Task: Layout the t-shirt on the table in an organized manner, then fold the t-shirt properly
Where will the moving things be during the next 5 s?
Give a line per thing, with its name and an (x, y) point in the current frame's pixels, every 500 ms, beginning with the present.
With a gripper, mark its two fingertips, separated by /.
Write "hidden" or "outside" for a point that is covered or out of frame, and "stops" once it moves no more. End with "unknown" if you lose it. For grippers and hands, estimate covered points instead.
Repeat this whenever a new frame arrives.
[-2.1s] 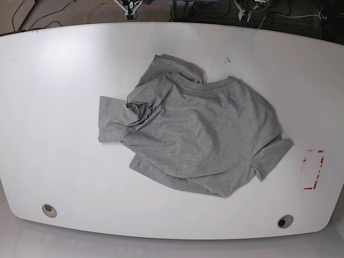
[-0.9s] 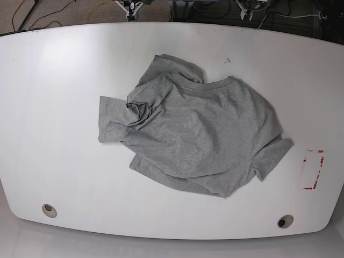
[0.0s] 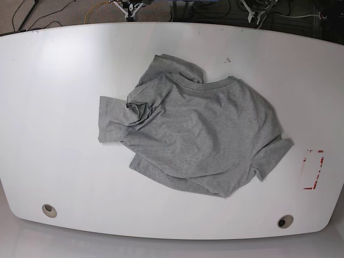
robot's left gripper: (250, 6)/(246, 5) (249, 5)/(246, 5) (245, 1)/(241, 1) (246, 2)/(242, 1) outside outside outside (291, 8)/(286, 7) (303, 29)/(298, 28) (306, 51)/(301, 50) (303, 59)/(298, 58)
robot's right gripper: (143, 6)/(139, 6) (143, 6)/(139, 6) (144, 5)/(140, 5) (143, 4)/(140, 4) (145, 0)/(141, 0) outside outside outside (129, 5)/(124, 5) (129, 40)/(124, 40) (162, 65)/(148, 68)

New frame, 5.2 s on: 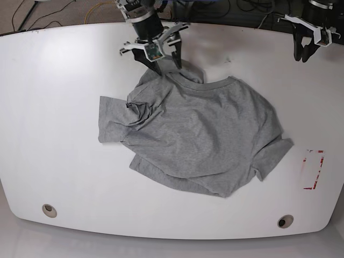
grey t-shirt: (197, 129) (197, 129) (197, 129) (197, 129) (197, 129) (197, 129) (197, 129) (197, 131) (197, 134) (197, 136) (197, 137)
robot's left gripper: (304, 63)/(299, 62) (311, 71)/(298, 68) (317, 72)/(304, 70) (321, 69)/(308, 68) (320, 71)/(307, 70) (319, 72)/(306, 71) (318, 71)/(305, 70) (318, 71)/(305, 70) (303, 67)/(290, 65) (279, 66)/(266, 62) (259, 71)/(246, 66)
robot's right gripper: (180, 70)/(163, 76) (214, 73)/(202, 85) (208, 82)/(197, 94) (192, 93)/(181, 105) (193, 86)/(183, 99) (183, 78)/(174, 90) (181, 78)/(173, 89) (178, 84)/(177, 85) (181, 104)/(179, 105) (179, 125)/(178, 127) (172, 150)/(170, 151)

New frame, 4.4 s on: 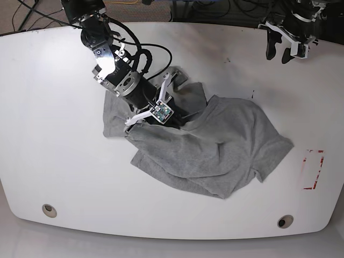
grey t-shirt: (197, 135) (197, 137) (197, 138) (196, 139) (196, 139) (196, 139) (195, 139) (184, 143) (184, 149) (194, 164) (213, 193)
robot's left gripper: (282, 65)/(270, 61) (265, 69)/(252, 65) (225, 74)/(213, 67) (210, 97)/(198, 90) (210, 96)/(199, 89) (198, 100)/(188, 93) (191, 98)/(191, 97) (209, 102)/(209, 102) (250, 112)/(249, 112) (297, 135)/(296, 135) (339, 167)/(338, 167)
robot's right gripper: (179, 127)/(178, 128) (175, 139)/(173, 140) (170, 175)/(168, 177) (170, 183)/(168, 184) (170, 183)/(168, 184) (170, 185)/(168, 187) (170, 186)/(168, 188) (141, 208)/(139, 209) (116, 234)/(114, 235) (106, 255)/(104, 256) outside

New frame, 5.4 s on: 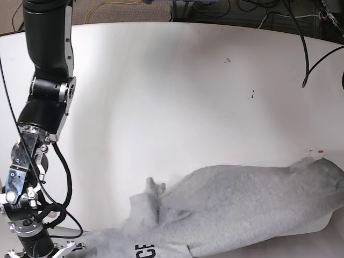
grey t-shirt: (228, 215) (199, 210) (199, 154) (196, 114) (200, 102) (192, 90) stops
robot's left gripper: outside outside (328, 126)/(327, 126) (319, 84)/(318, 84) (321, 65)/(320, 65) (331, 63)/(316, 58) (338, 76)/(322, 71) (330, 98)/(314, 93) (330, 106)/(315, 102) stops
robot's right gripper: outside (56, 251)/(54, 252) (60, 173)/(58, 173) (64, 120)/(62, 120) (71, 96)/(69, 96) (77, 89)/(62, 87) (79, 97)/(61, 96) (76, 140)/(60, 136) (88, 162)/(75, 156) (109, 158)/(95, 155) (121, 157)/(107, 155)

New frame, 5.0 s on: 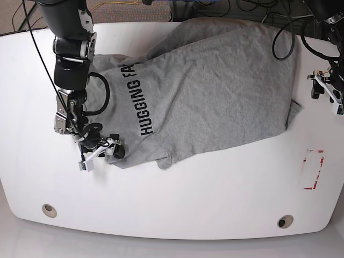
grey t-shirt: (192, 91) (192, 91) (192, 91) (192, 91) (192, 91) (192, 91) (192, 91) (192, 91) (192, 91) (194, 91) (200, 102)
robot's left gripper: (330, 104)/(315, 100) (321, 107)/(307, 105) (305, 115)/(291, 115) (300, 119)/(286, 118) (300, 118)/(286, 116) (301, 119)/(287, 117) (294, 118)/(280, 116) (290, 121)/(280, 119) (285, 119)/(285, 119) (302, 125)/(301, 125) (303, 147)/(303, 146)
robot's right gripper: (121, 157)/(107, 155) (117, 155)/(112, 154) (116, 154)/(114, 153) (118, 154)/(116, 153) (118, 153)/(116, 153) (118, 153)/(116, 153) (118, 153)/(116, 153) (118, 153)/(116, 153) (118, 154)/(116, 153) (116, 155)/(114, 155) (110, 168)/(108, 168)

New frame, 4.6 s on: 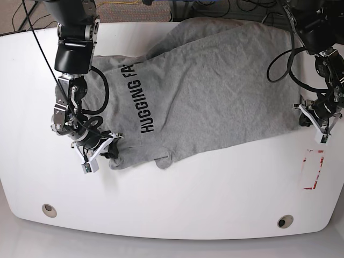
grey t-shirt: (195, 91) (201, 103) (207, 116) (203, 164) (205, 220) (237, 214) (253, 194) (256, 185) (264, 179) (270, 168) (275, 156)
robot's left gripper: (302, 126)/(301, 126) (305, 149)/(304, 149) (317, 177)/(317, 177) (333, 226)/(332, 226) outside outside (333, 229)/(332, 229) (315, 164)/(314, 163) (335, 125)/(335, 124) (343, 84)/(343, 84) (342, 56)/(341, 56)
robot's right gripper: (115, 157)/(114, 157) (108, 170)/(106, 171) (100, 180)/(98, 180) (74, 233)/(72, 233) outside outside (55, 232)/(53, 233) (93, 175)/(91, 175) (112, 167)/(103, 169) (130, 160)/(119, 164) (142, 154)/(132, 160)

